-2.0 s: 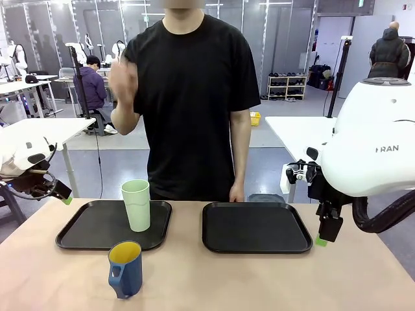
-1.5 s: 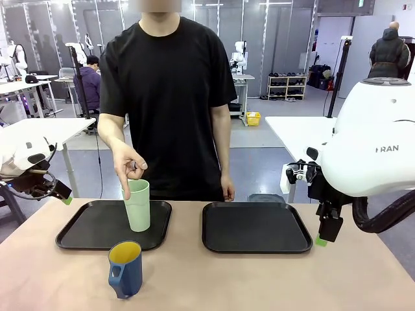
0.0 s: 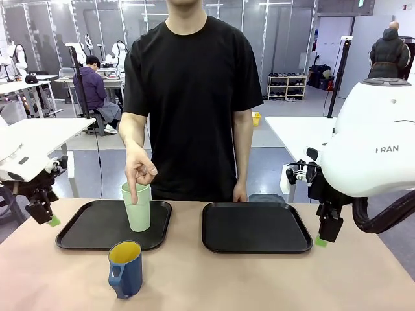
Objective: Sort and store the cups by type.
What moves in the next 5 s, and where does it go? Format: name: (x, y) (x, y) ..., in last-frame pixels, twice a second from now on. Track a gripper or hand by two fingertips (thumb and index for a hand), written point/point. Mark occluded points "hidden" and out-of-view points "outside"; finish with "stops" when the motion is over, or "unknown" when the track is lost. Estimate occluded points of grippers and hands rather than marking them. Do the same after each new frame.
hand on the left: (155, 173)/(135, 203) (157, 175)/(136, 205) (159, 176)/(138, 207) (160, 176)/(139, 207) (160, 176)/(140, 206) (161, 176)/(140, 206) (162, 175)/(141, 205) stops
robot's left gripper: (58, 223)/(57, 201) (53, 229)/(63, 204) (53, 230)/(63, 205) (57, 237)/(68, 211) (71, 258)/(81, 232) (92, 263)/(102, 236) (95, 274)/(108, 246) (93, 272)/(110, 246) (93, 271)/(110, 246) (95, 278)/(113, 253) (99, 280)/(118, 255)

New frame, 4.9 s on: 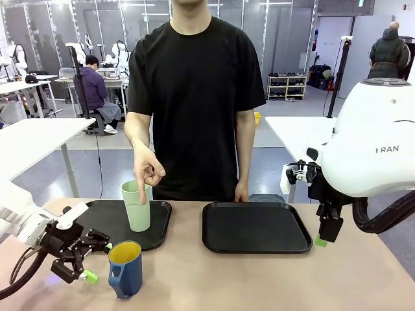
blue mug with yellow interior: (126, 269) (126, 269) (126, 269) (126, 269) (126, 269) (127, 269) (129, 269) (129, 269) (130, 268) (130, 267) (128, 253)
hand on the left: (163, 174)/(143, 204) (165, 175)/(145, 205) (165, 176)/(144, 206) (164, 176)/(144, 206) (164, 176)/(144, 205) (163, 176)/(144, 205) (163, 176)/(143, 205) (164, 175)/(144, 205) (164, 175)/(145, 204) (162, 176)/(148, 200) (154, 189)/(157, 194)
robot's left gripper: (98, 281)/(117, 256) (104, 279)/(122, 254) (105, 281)/(124, 255) (114, 279)/(132, 254) (116, 282)/(134, 257) (120, 277)/(139, 252) (128, 280)/(147, 256) (129, 284)/(148, 259) (135, 280)/(150, 262) (135, 282)/(150, 263) (134, 265)/(145, 246)

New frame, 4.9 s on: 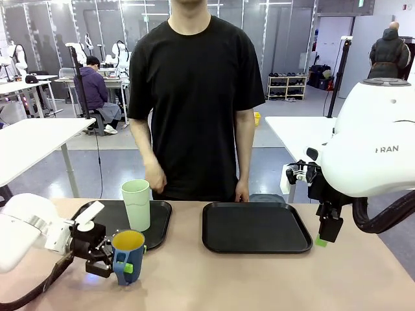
blue mug with yellow interior: (128, 257) (128, 240) (128, 238) (137, 237) (161, 235) (183, 228) (204, 220) (218, 213) (224, 209) (227, 207) (230, 205)
hand on the left: (156, 189)/(160, 192) (146, 192)/(144, 199) (138, 193)/(135, 200) (133, 194)/(130, 201) stops
hand on the right: (237, 201)/(243, 206) (231, 201)/(237, 206) (224, 201)/(230, 206) (220, 201)/(226, 206) stops
robot's left gripper: (134, 271)/(146, 252) (136, 248)/(145, 230) (136, 249)/(145, 231) (143, 246)/(151, 229) (172, 245)/(175, 228) (195, 233)/(194, 219) (217, 223)/(214, 209) (230, 218)/(227, 205) (239, 208)/(234, 196) (240, 208)/(235, 197) (242, 206)/(237, 195)

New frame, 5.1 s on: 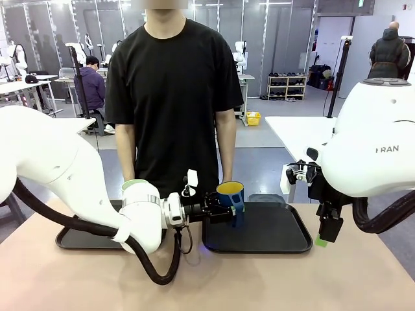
blue mug with yellow interior: (231, 204) (237, 207) (241, 211) (240, 216) (238, 218) stops
robot's left gripper: (243, 205)/(238, 194) (251, 205)/(245, 194) (252, 213)/(245, 201) (251, 217)/(243, 206) (249, 219)/(241, 208) (249, 223)/(239, 208) (248, 223)/(238, 208) (247, 220)/(236, 206) (244, 220)/(234, 205) (242, 225)/(232, 209) (234, 227)/(224, 211)

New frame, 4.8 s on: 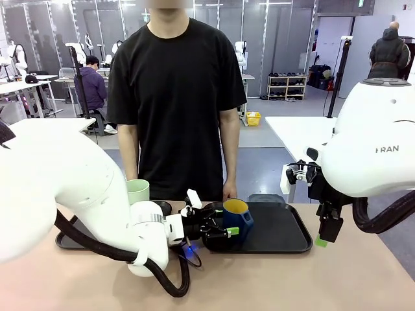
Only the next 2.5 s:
hand on the left: (137, 194)/(134, 201) (141, 194)/(138, 201) (148, 196)/(144, 202) (156, 199)/(150, 204) (159, 200)/(154, 204) (161, 200)/(157, 205)
hand on the right: (224, 201)/(230, 205) (229, 200)/(235, 205) (234, 200)/(239, 205) (238, 201)/(243, 206) (241, 202)/(246, 207) (244, 203)/(249, 207)
robot's left gripper: (237, 227)/(227, 211) (227, 223)/(217, 207) (218, 225)/(208, 210) (214, 237)/(203, 220) (211, 243)/(200, 223) (211, 244)/(199, 225)

